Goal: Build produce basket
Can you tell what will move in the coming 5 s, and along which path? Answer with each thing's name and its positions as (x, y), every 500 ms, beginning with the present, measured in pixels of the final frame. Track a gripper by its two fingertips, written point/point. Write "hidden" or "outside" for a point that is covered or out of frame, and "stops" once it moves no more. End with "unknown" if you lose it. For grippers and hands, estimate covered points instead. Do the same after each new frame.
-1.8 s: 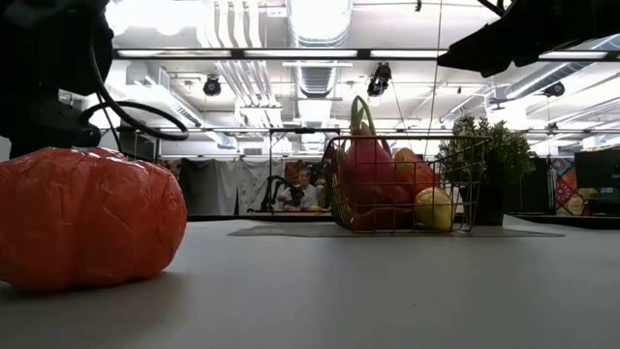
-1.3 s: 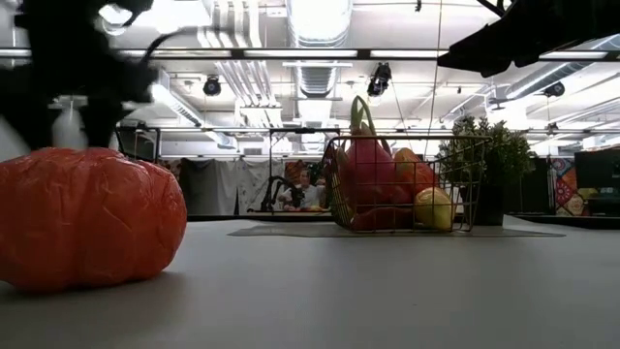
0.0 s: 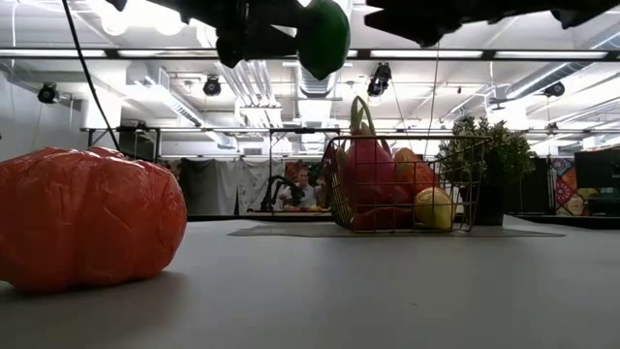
green lime: (323, 38) (323, 36) (324, 33) (331, 34) (360, 54) (400, 101) (429, 148) (437, 164) (441, 167) stops
robot's left gripper: (303, 49)/(312, 29) (306, 40)/(315, 20) (306, 40)/(315, 20) (304, 42)/(313, 21) (299, 44)/(309, 27) (299, 46)/(308, 29) (299, 46)/(308, 29) (299, 46)/(308, 29) (299, 47)/(308, 29) (291, 34)/(290, 10) (249, 13)/outside
robot's right gripper: outside/(366, 18) (336, 12)/(340, 28) (336, 15)/(339, 26) (337, 18)/(340, 29) (362, 36)/(365, 47) (412, 89)/(413, 94) (432, 137)/(428, 141) (435, 153)/(429, 156) (428, 135)/(423, 141) (426, 89)/(424, 101) (413, 30)/(402, 55)

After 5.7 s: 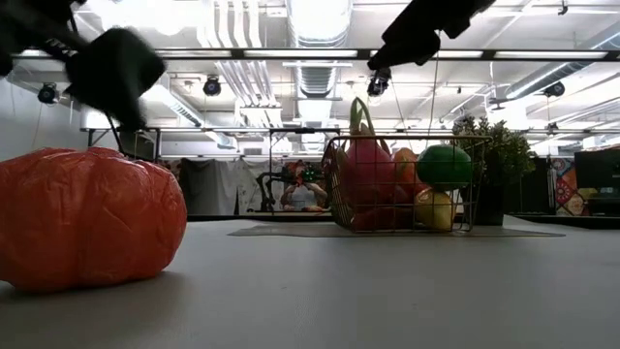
red-orange toy pumpkin: (79, 220) (79, 220) (79, 220) (106, 219) (114, 218) (124, 216) (242, 75) (350, 52) (410, 112) (416, 149) (409, 163)
robot's left gripper: (137, 120)/(26, 70) outside outside (39, 196)/outside (45, 197)/outside (48, 177)/outside (143, 49)/(78, 24) outside outside outside (192, 1)/outside
robot's right gripper: (385, 33)/(372, 59) outside/(323, 43) (209, 22)/(215, 76) (109, 99)/(154, 144) (100, 127)/(148, 160) (121, 127)/(152, 152) outside/(252, 35) (353, 20)/(363, 42) (411, 110)/(429, 117) (401, 136)/(421, 142) (395, 153)/(419, 157)

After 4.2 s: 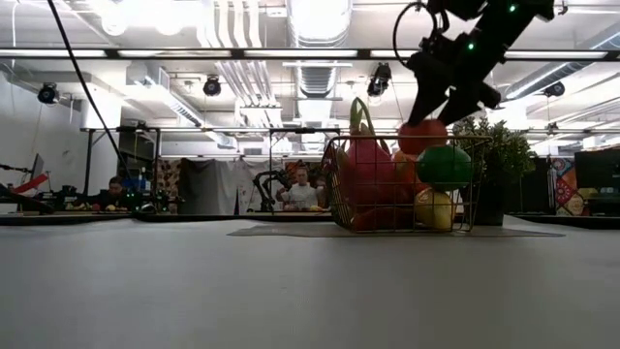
red-orange toy pumpkin: (423, 138) (411, 157) (409, 162) stops
robot's left gripper: outside outside (192, 1)/outside (192, 1)/outside (192, 1)/outside outside (174, 28)/outside outside outside outside outside
robot's right gripper: (411, 125)/(430, 131) (397, 148)/(417, 152) (394, 150)/(420, 155) (398, 136)/(422, 142) (407, 140)/(412, 141) (409, 142)/(410, 142) (401, 106)/(402, 106) (404, 83)/(404, 83) (405, 86)/(406, 86) (405, 92)/(406, 92) (405, 94)/(406, 94)

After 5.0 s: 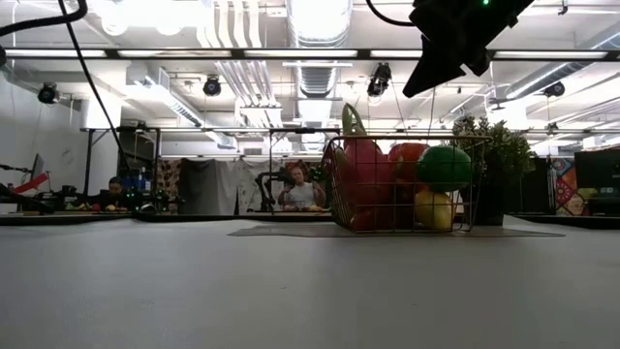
round orange fruit: hidden hidden hidden hidden (286, 32) (291, 39) (296, 46) (319, 58) (353, 73) (375, 115) (379, 144)
robot's left gripper: outside outside outside (223, 3)/outside (280, 24)/outside (284, 40)/(291, 18) (283, 48)/(289, 28) (282, 48)/(288, 25) (270, 23)/(273, 2) (263, 28)/(266, 6) (263, 28)/(266, 7)
robot's right gripper: (405, 94)/(406, 94) (406, 95)/(406, 95) (406, 94)/(406, 94) (393, 85)/(393, 86) (341, 53)/(341, 65) (314, 46)/(315, 60) (307, 37)/(311, 50) (312, 44)/(316, 55) (345, 64)/(356, 69) (377, 110)/(388, 114) (371, 147)/(383, 149)

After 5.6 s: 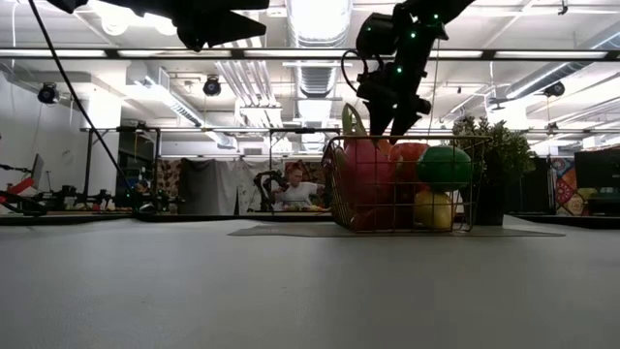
robot's left gripper: (263, 30)/(266, 7) (263, 30)/(265, 7) (263, 29)/(266, 6) (229, 28)/(225, 7) (182, 33)/(168, 15) (164, 43)/(153, 31) (154, 58)/(142, 47) (155, 59)/(144, 47) (157, 60)/(147, 50) stops
robot's right gripper: (372, 144)/(389, 146) (373, 127)/(385, 129) (376, 141)/(378, 141) (373, 107)/(375, 108) (376, 45)/(376, 45) (399, 63)/(399, 63) (436, 64)/(435, 64) (471, 57)/(470, 57) (500, 16)/(499, 17) (493, 34)/(491, 36) (492, 37)/(490, 39)

